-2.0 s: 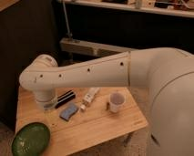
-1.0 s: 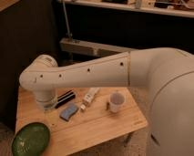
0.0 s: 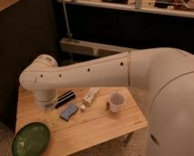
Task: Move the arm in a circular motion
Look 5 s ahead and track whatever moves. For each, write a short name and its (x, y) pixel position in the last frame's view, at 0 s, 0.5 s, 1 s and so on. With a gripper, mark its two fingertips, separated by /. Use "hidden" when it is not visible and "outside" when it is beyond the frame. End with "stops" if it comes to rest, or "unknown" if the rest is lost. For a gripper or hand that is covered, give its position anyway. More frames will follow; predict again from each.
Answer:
robot's right gripper: (52, 125)/(44, 102) (62, 117)/(54, 95) (85, 98)/(77, 77) (116, 101)/(111, 79) (125, 123)/(118, 98) (108, 128)/(98, 104) (83, 121)/(71, 102) (75, 106)/(63, 90) (85, 88)/(75, 74) (105, 82)/(97, 66) (122, 95)/(115, 76)

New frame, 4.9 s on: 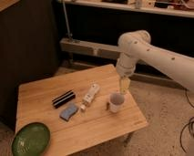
robot's right gripper: (120, 91)/(113, 73) (122, 116)/(114, 94) (101, 127)/(91, 105) (79, 119)/(67, 101) (69, 97)/(59, 83) (72, 82)/(64, 68) (86, 83)/(80, 67) (105, 91)/(101, 72) (124, 106)/(122, 85) (130, 125)/(125, 102) (112, 131)/(103, 108)

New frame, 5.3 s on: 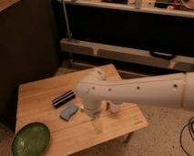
robot's right gripper: (96, 131)/(85, 110) (72, 125)/(59, 108) (64, 106)/(53, 91) (76, 87)/(68, 73) (98, 82)/(93, 67) (117, 88)/(115, 71) (134, 102)/(135, 82) (137, 124)/(133, 100) (113, 131)/(106, 107) (85, 132)/(76, 112) (67, 122)/(57, 106)

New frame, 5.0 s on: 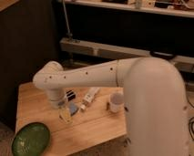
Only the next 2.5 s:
robot's right gripper: (67, 122)/(57, 106) (70, 103)/(61, 89) (84, 90)/(78, 76) (106, 86)/(102, 70) (123, 95)/(122, 77) (125, 122)/(123, 99)

